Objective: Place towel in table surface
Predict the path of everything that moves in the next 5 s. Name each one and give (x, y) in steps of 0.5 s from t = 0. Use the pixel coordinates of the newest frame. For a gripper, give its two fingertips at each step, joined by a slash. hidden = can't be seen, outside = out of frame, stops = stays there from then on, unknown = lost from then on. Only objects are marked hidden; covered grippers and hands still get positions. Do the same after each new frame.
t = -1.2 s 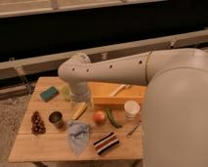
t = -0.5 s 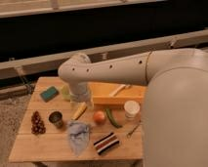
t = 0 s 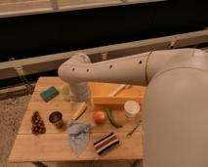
light blue towel: (78, 136) (78, 136) (78, 136) (78, 136) (78, 136) (79, 137) (79, 138) (80, 138) (79, 132) (75, 122) (73, 117)
robot's right gripper: (72, 109)/(92, 107) (72, 109)/(92, 107) (72, 110)/(93, 107) (69, 124)/(89, 119) (66, 129)/(84, 123) (66, 130)/(84, 125) (71, 131)/(83, 127) (79, 129)/(80, 128) (79, 122)/(81, 122) (76, 112)/(77, 111) (74, 106)/(75, 106)

